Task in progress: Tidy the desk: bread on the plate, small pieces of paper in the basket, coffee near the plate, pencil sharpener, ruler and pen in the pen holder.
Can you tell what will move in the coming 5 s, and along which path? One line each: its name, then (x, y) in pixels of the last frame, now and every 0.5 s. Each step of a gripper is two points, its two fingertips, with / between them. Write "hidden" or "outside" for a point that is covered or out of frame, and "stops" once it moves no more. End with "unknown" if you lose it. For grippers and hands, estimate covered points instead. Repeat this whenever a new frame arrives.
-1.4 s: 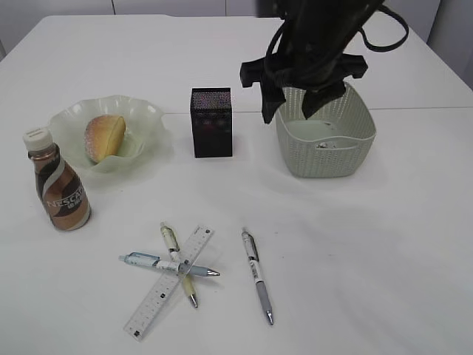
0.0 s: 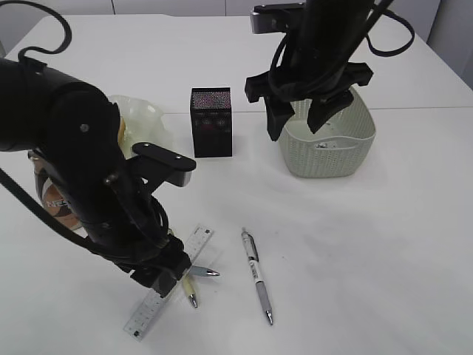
robot's left gripper: (137, 274)/(168, 294) (142, 291)/(171, 312) (151, 285)/(180, 306) (155, 282)/(184, 302) (155, 296)/(183, 316) (156, 295)/(184, 315) (159, 292)/(187, 312) (161, 298)/(185, 316) (165, 301)/(181, 312) stops

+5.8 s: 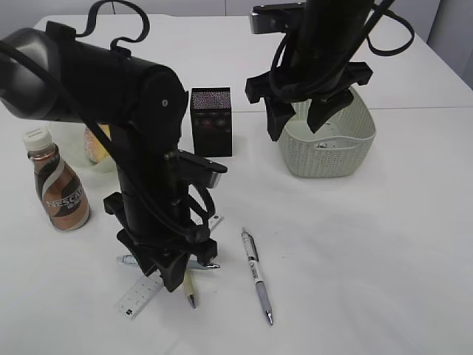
clear plastic ruler: (171, 266) (175, 231) (179, 195) (188, 148) (220, 55) (233, 28) (219, 41) (214, 60) (212, 79) (213, 98) (220, 110)
robot's left gripper: (157, 280)/(175, 292) (143, 247)/(162, 255) (136, 236)/(155, 244) (186, 155)/(203, 160) (223, 51)/(240, 55) (241, 36)/(256, 42) (224, 50)/(239, 53) (220, 77)/(234, 81) (217, 82)/(231, 84) (210, 89)/(232, 91) (203, 70)/(231, 73)
robot's right gripper: (272, 136)/(306, 128) (273, 136)/(306, 128) (311, 123)/(344, 117) (366, 111)/(401, 108) (375, 111)/(409, 105) stops

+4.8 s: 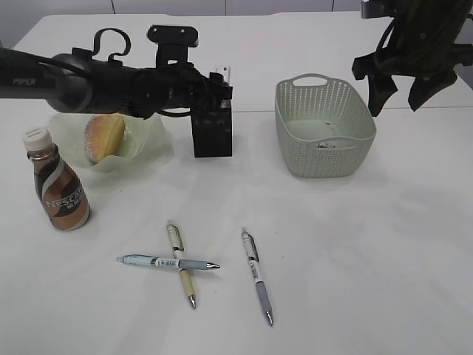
robot's left gripper: (207, 86)/(233, 88) (164, 41)/(196, 45) (35, 32)/(77, 35) outside outside outside outside outside stops
robot's right gripper: (375, 111)/(410, 105) (374, 111)/(409, 105) (329, 110)/(361, 113) (245, 140)/(273, 130) (188, 213)/(206, 187) (144, 235)/(161, 205) (149, 263)/(162, 233) (149, 269)/(161, 239) (149, 271)/(161, 241) (154, 283)/(165, 253) (161, 276)/(167, 260)

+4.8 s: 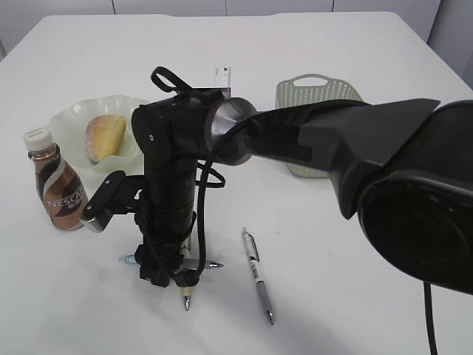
light blue pen: (171, 262) (171, 261) (151, 223) (162, 190) (163, 134) (187, 91) (215, 57) (223, 40) (215, 31) (210, 45) (209, 69)
robot's right gripper: (157, 285)/(167, 256) (165, 273)/(167, 268) (141, 230)/(145, 226) (160, 202)/(166, 199) (152, 135)/(158, 132) (166, 102)/(171, 97) (215, 68)/(221, 65) (215, 32)/(221, 29) (205, 22)/(210, 21) (201, 33)/(206, 31) (204, 60)/(208, 59)

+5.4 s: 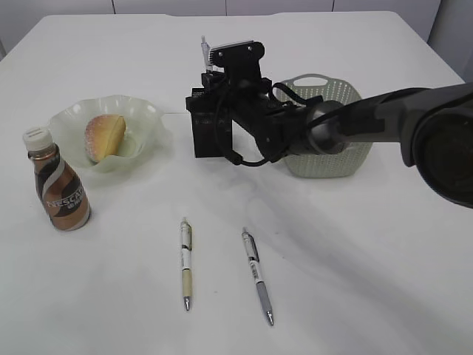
light blue pen: (211, 90) (209, 105) (208, 116) stops
robot's right gripper: (207, 79)/(212, 78) (210, 82)/(217, 80) (209, 92)/(223, 89) (210, 75)/(227, 72) (244, 54)/(266, 51) (269, 97)/(291, 92) (283, 167)/(307, 166) (277, 217)/(302, 214) (249, 242)/(273, 240) (237, 257)/(268, 251) (240, 266)/(270, 259)

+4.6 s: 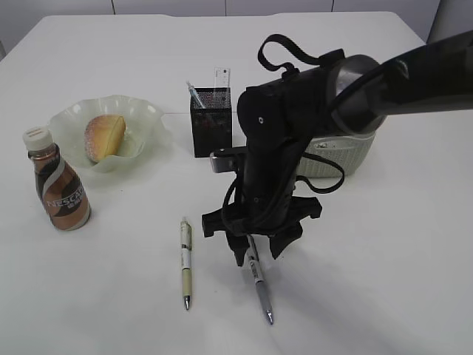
grey and white pen: (257, 276) (257, 276) (257, 276) (257, 276) (264, 274) (266, 266) (260, 220) (243, 159) (227, 97) (217, 64) (215, 67)
robot's right gripper: (238, 261)/(269, 254) (241, 269)/(272, 262) (247, 284)/(278, 276) (249, 285)/(279, 277) (260, 282)/(269, 279) (264, 285)/(271, 283) (258, 219)/(264, 217) (289, 209)/(295, 206) (260, 156)/(267, 152) (202, 45)/(209, 42) (216, 27)/(221, 26)

